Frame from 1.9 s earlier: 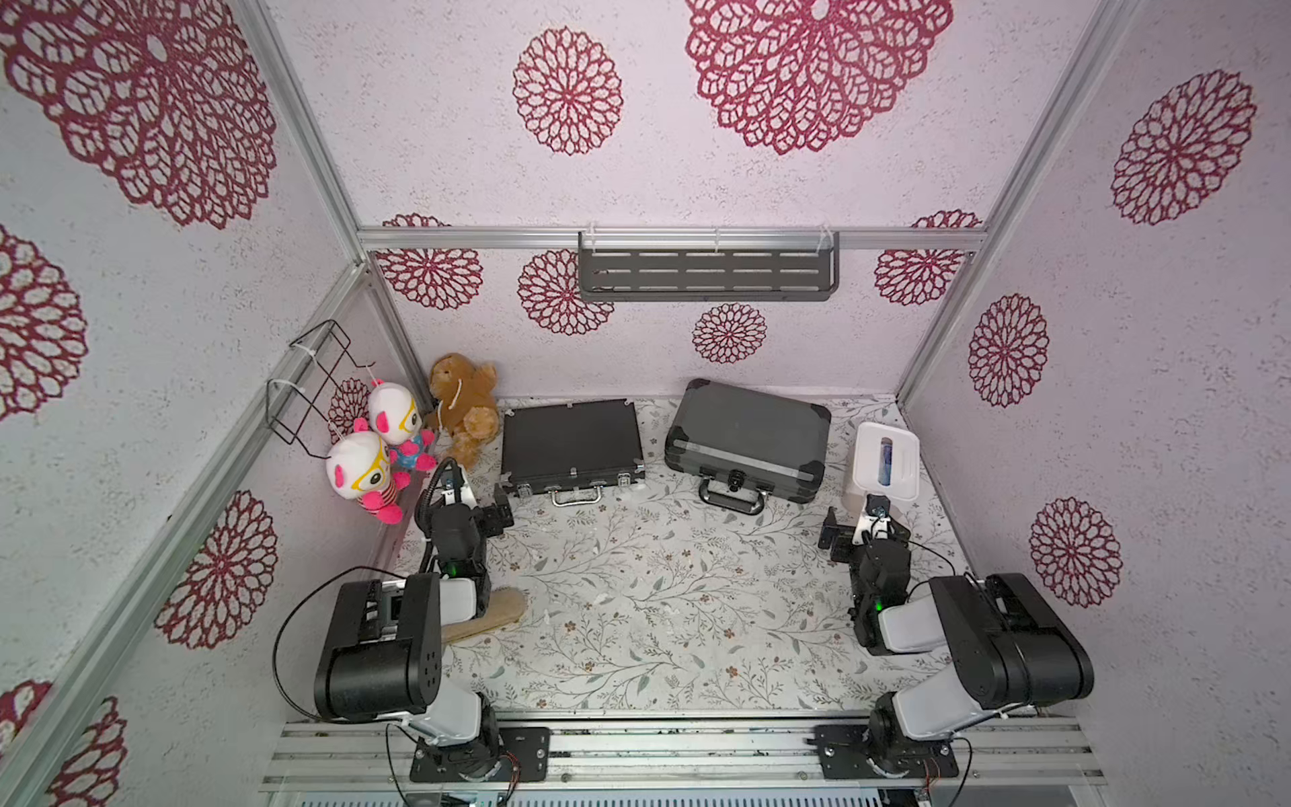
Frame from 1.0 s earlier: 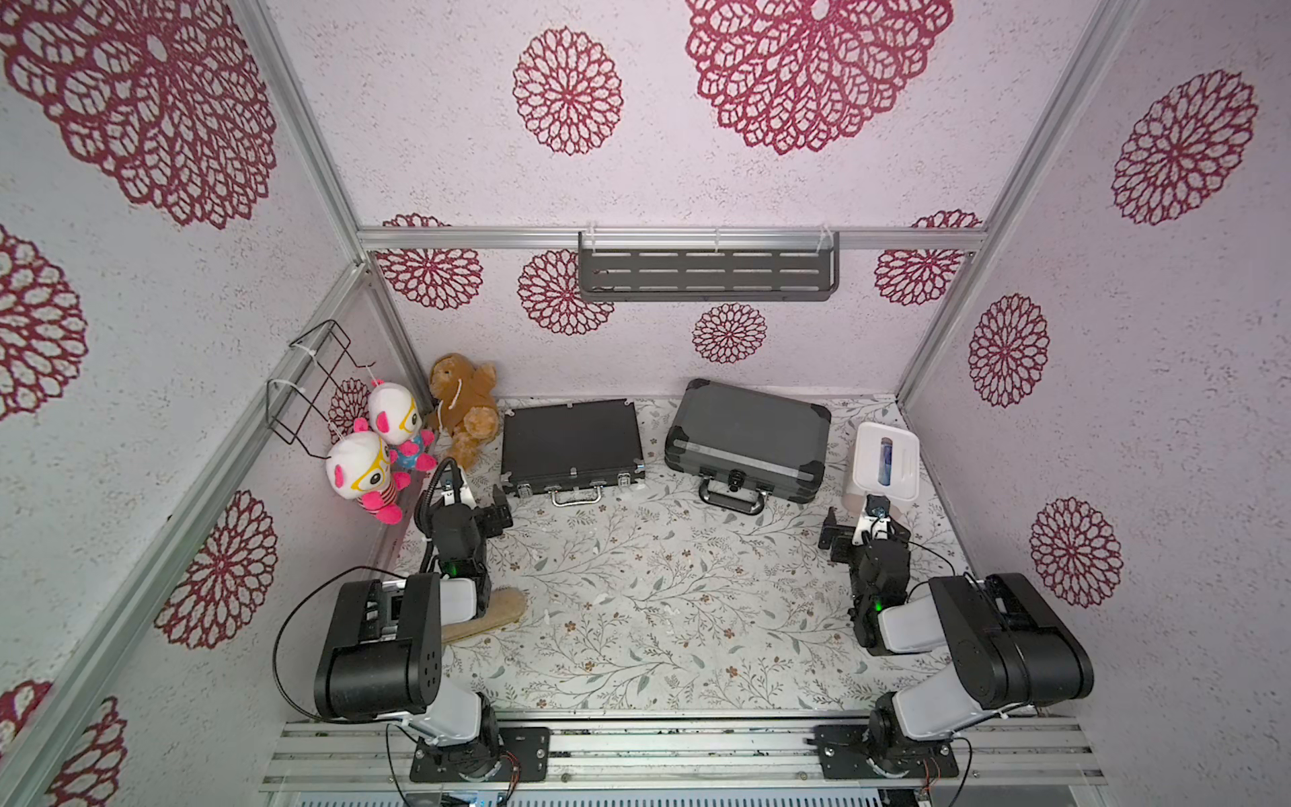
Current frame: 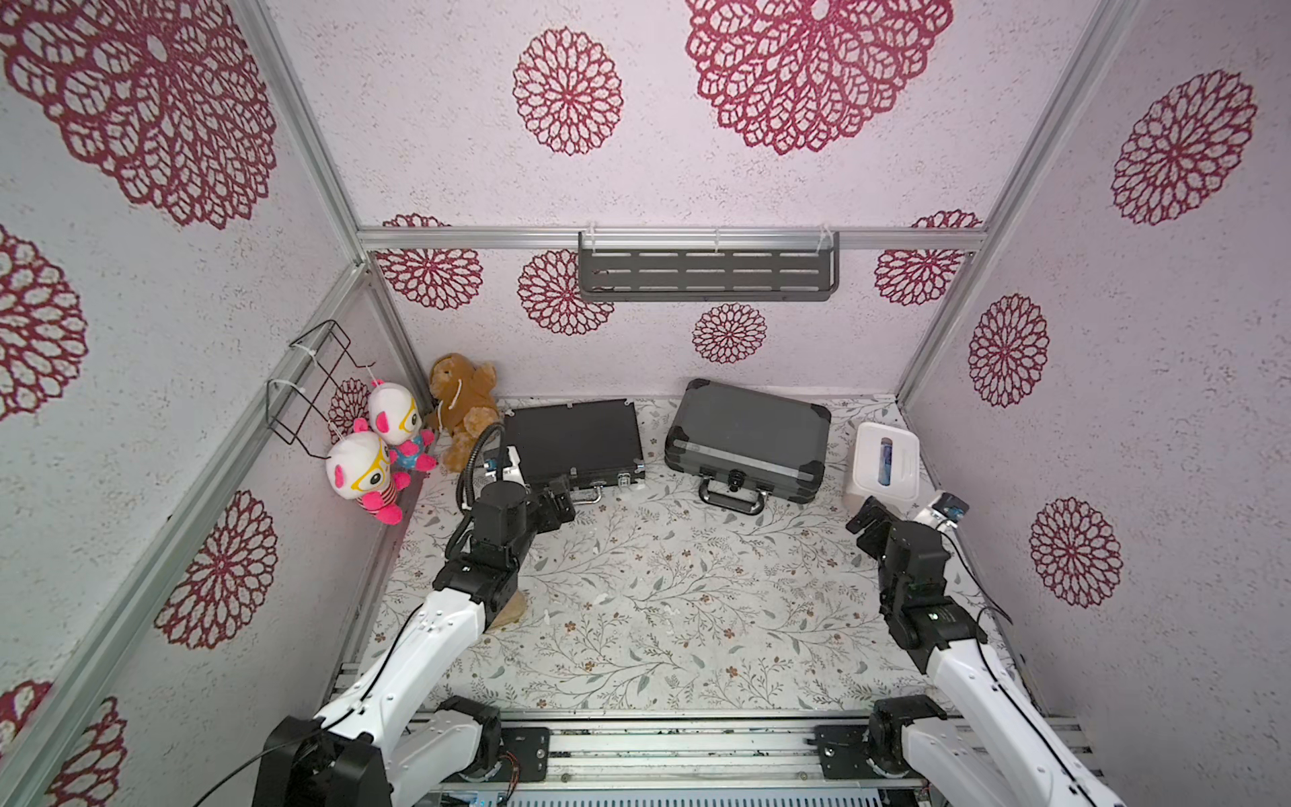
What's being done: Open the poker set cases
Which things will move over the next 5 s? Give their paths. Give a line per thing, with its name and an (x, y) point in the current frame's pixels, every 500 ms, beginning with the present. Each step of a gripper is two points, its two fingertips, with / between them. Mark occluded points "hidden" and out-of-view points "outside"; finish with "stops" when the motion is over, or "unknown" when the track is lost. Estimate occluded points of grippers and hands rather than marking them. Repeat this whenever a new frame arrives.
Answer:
robot's left gripper: (518, 492)/(565, 480) (508, 531)/(550, 507) (523, 520)/(565, 498) (528, 517)/(569, 496) (531, 518)/(572, 497) (532, 515)/(573, 495) (533, 515)/(573, 495) (532, 516)/(572, 496) (549, 509)/(587, 501) (626, 477)/(673, 492) (681, 445)/(707, 481)
robot's right gripper: (865, 502)/(912, 535) (775, 511)/(810, 533) (745, 498)/(763, 512) (742, 496)/(763, 513) (741, 482)/(757, 499) (746, 488)/(753, 501) (751, 489)/(753, 496) (752, 490)/(754, 496) (757, 496)/(758, 503) stops

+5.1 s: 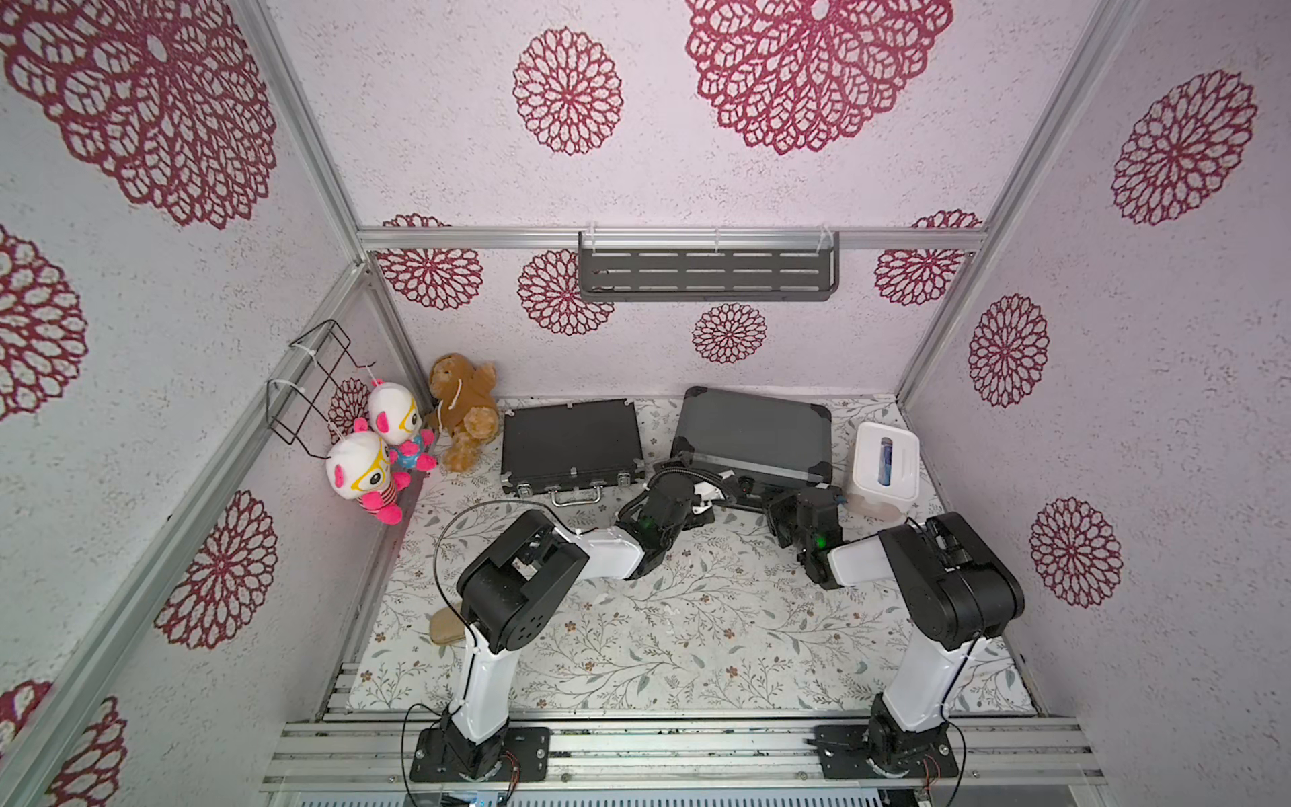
robot's left gripper: (688, 453)/(707, 493) (714, 469)/(724, 509) (720, 478)/(725, 508) (723, 477)/(726, 499) (724, 483)/(724, 487) (723, 484)/(724, 489) (724, 487)/(725, 493) (724, 487)/(726, 494) (740, 490)/(741, 497) (757, 470)/(762, 477) (764, 473)/(771, 479)
robot's right gripper: (762, 496)/(765, 503) (762, 495)/(764, 503) (762, 495)/(764, 503) (763, 494)/(766, 502) (764, 491)/(766, 499) (764, 492)/(767, 500) (767, 491)/(771, 502) (783, 461)/(798, 482) (826, 517)/(845, 539) (800, 512)/(810, 530) (793, 484)/(799, 502)

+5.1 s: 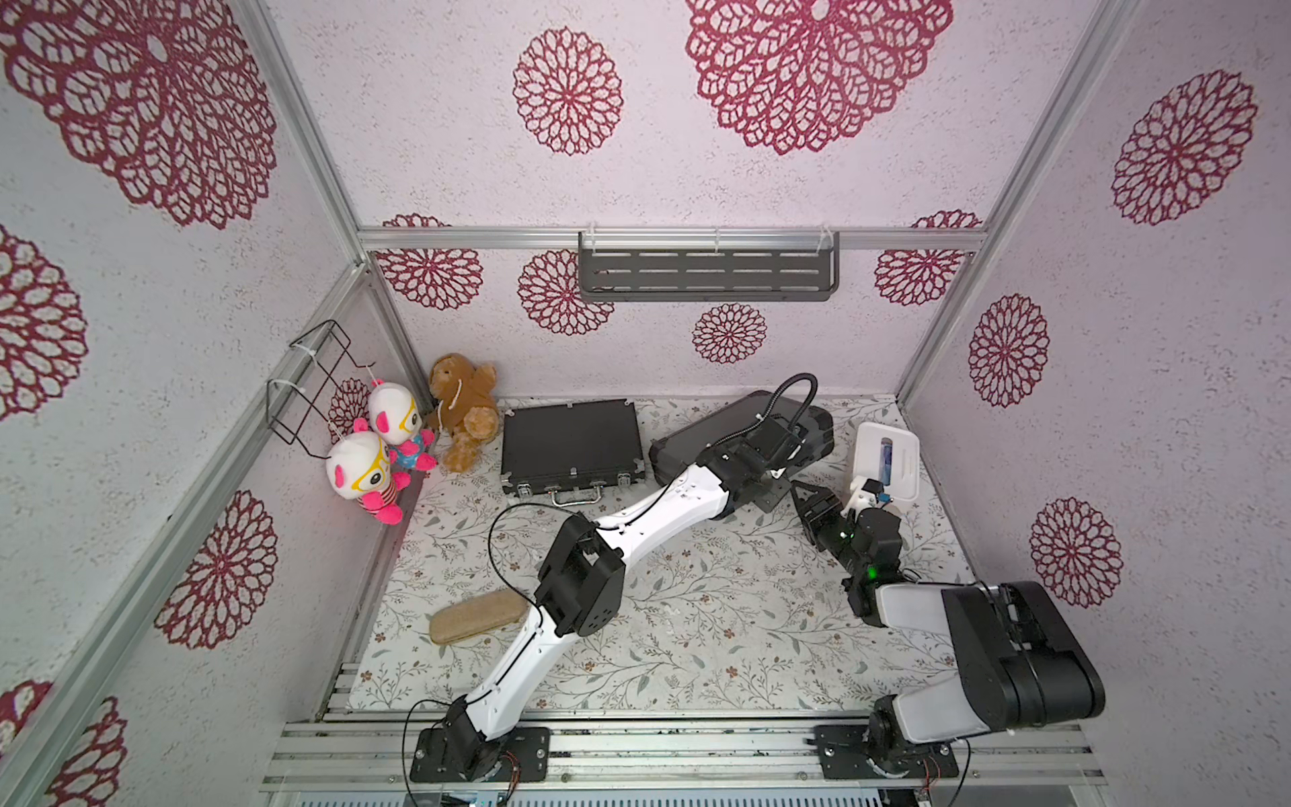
large grey poker case: (742, 446) (741, 446) (739, 446) (736, 448) (736, 449) (736, 456) (736, 470) (741, 480) stops
robot's left gripper: (765, 473)/(771, 478) (768, 472)/(775, 477) (771, 471)/(778, 475) (766, 472)/(773, 476) (767, 477)/(774, 481) (766, 489)/(772, 494) (757, 527)/(762, 533) (771, 530)/(774, 536) (780, 527)/(794, 550) (764, 521)/(793, 559) (680, 470)/(731, 475)
robot's right gripper: (791, 483)/(798, 501) (785, 471)/(788, 485) (786, 467)/(785, 479) (788, 465)/(786, 478) (813, 439)/(808, 449) (840, 470)/(856, 490) (827, 541)/(855, 564) (848, 531)/(876, 556) (859, 534)/(888, 560) (854, 542)/(882, 569) (829, 530)/(858, 552)

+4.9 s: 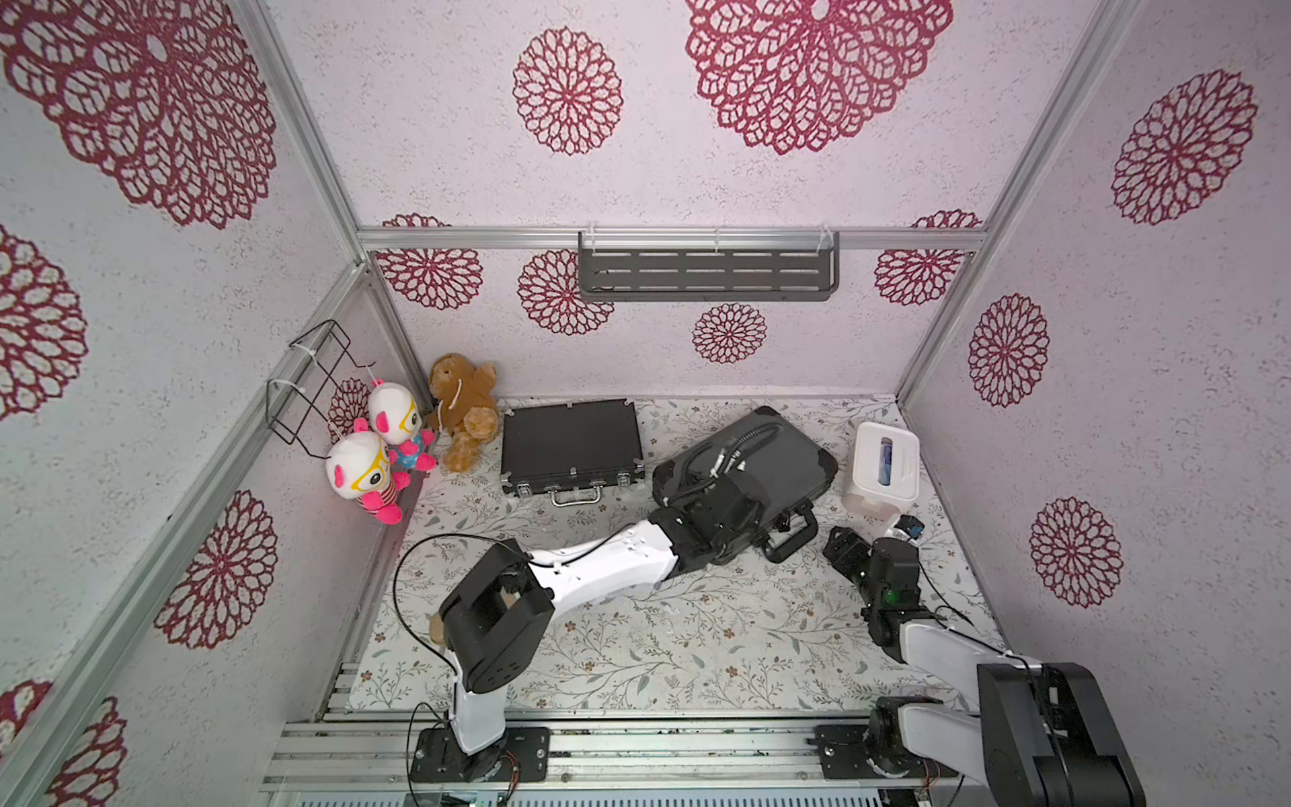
large grey poker case: (744, 484) (744, 484) (744, 484) (751, 478) (760, 469) (761, 468) (760, 467) (752, 459) (744, 452) stops
robot's left gripper: (701, 474)/(751, 489) (635, 500)/(677, 483) (665, 492)/(700, 471) (676, 478)/(708, 457) (658, 467)/(694, 451) (603, 524)/(647, 518) (613, 515)/(659, 515) (613, 515)/(659, 515) (604, 500)/(651, 496) (639, 452)/(682, 438) (655, 459)/(689, 442)
robot's right gripper: (833, 531)/(863, 554) (824, 530)/(853, 551) (817, 531)/(846, 551) (813, 530)/(841, 549) (808, 524)/(837, 541) (799, 521)/(831, 537) (790, 509)/(823, 524) (765, 495)/(796, 510) (781, 451)/(819, 466) (797, 420)/(834, 435) (791, 422)/(825, 436)

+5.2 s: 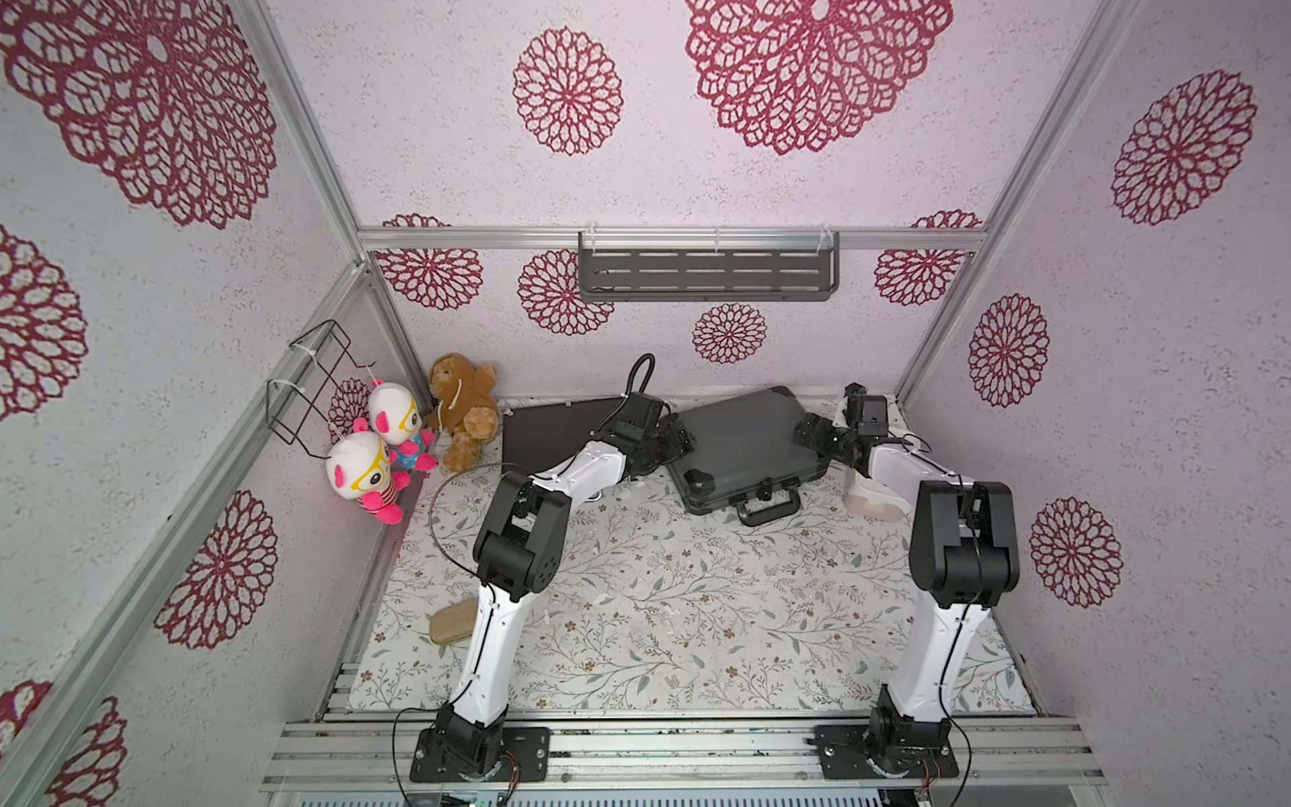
robot's left gripper: (667, 455)/(696, 439) (668, 444)/(691, 430) (665, 429)/(689, 414) (667, 424)/(690, 408) (659, 438)/(696, 432) (667, 456)/(702, 452) (677, 474)/(710, 467) (669, 508)/(703, 504) (653, 520)/(689, 515) (659, 445)/(695, 429) (661, 461)/(700, 449)
robot's right gripper: (793, 429)/(827, 442) (794, 439)/(829, 454) (788, 445)/(824, 460) (766, 464)/(804, 475) (752, 501)/(789, 513) (750, 500)/(789, 512) (752, 491)/(792, 499) (739, 484)/(777, 490) (749, 489)/(787, 498) (755, 485)/(793, 494) (757, 481)/(794, 491)

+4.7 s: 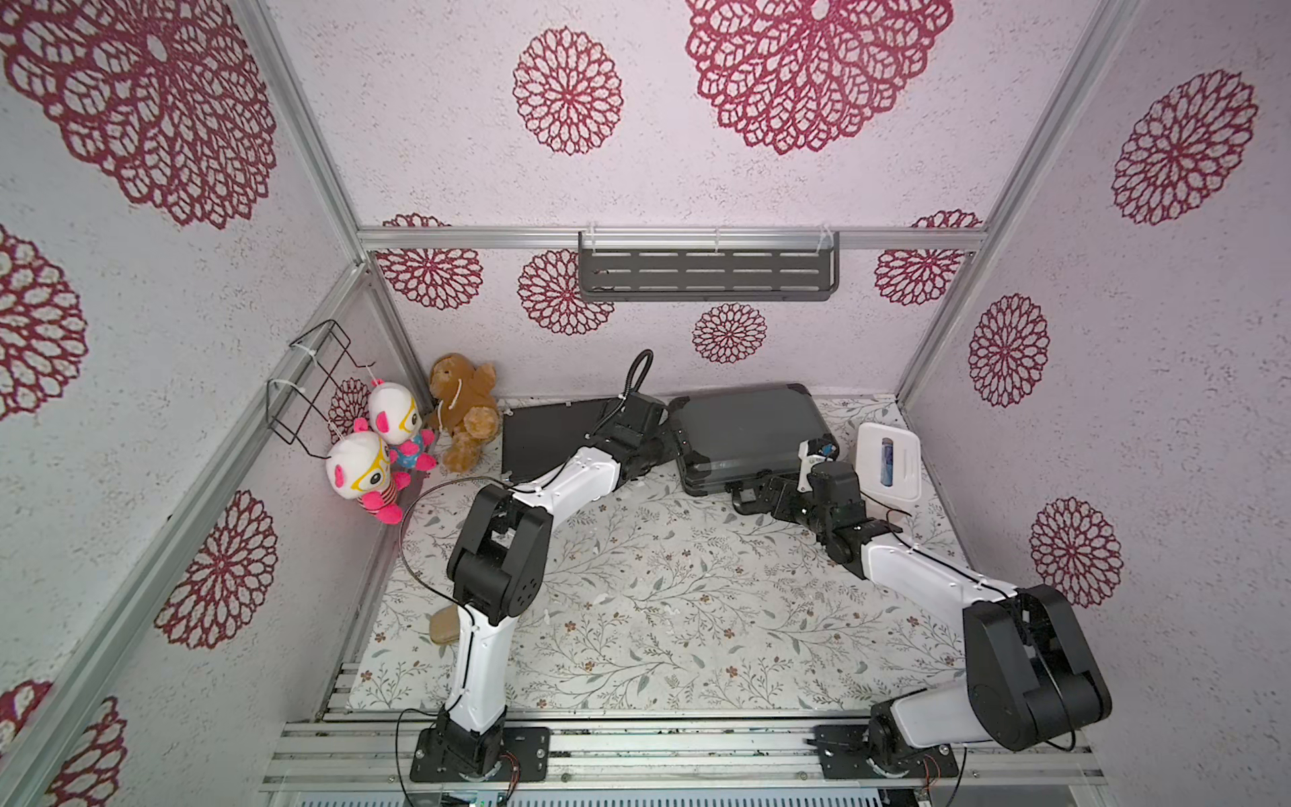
robot's left gripper: (652, 452)/(688, 436) (666, 461)/(703, 453) stops
robot's right gripper: (755, 485)/(793, 493) (758, 480)/(795, 490) (756, 487)/(793, 497) (747, 490)/(783, 497) (736, 475)/(772, 478) (722, 482)/(757, 482) (739, 480)/(779, 481) (745, 481)/(780, 486) (740, 475)/(775, 479) (732, 480)/(766, 483) (709, 487)/(747, 480)

